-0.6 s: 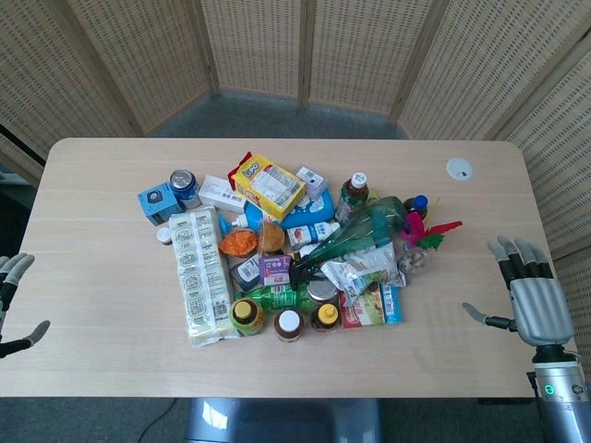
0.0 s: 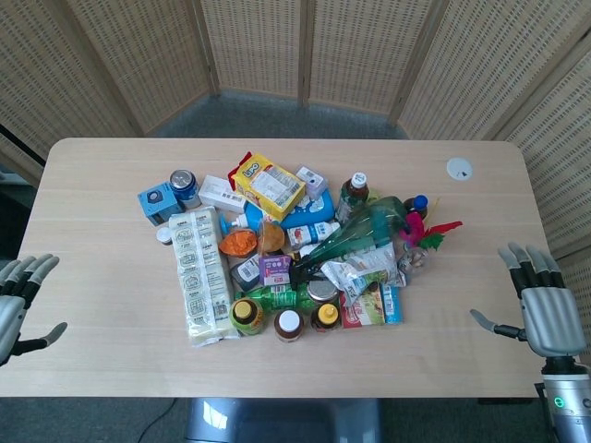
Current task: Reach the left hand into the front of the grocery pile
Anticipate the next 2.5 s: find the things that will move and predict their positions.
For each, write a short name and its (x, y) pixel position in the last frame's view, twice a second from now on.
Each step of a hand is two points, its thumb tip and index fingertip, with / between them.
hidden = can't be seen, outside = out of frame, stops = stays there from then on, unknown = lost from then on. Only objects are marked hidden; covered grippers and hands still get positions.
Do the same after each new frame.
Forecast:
yellow-capped tea bottle with green label: (247, 316) (247, 316) (247, 316) (245, 314) (237, 301) (219, 285)
left robot hand: (66, 324)/(58, 258) (151, 335)/(159, 271) (210, 340)/(220, 278) (248, 335)/(256, 281) (252, 313)/(254, 292) (239, 293)/(240, 281)
right robot hand: (471, 311)/(500, 248) (477, 312)/(506, 250) (489, 313)/(521, 252) (500, 314)/(535, 254) stops

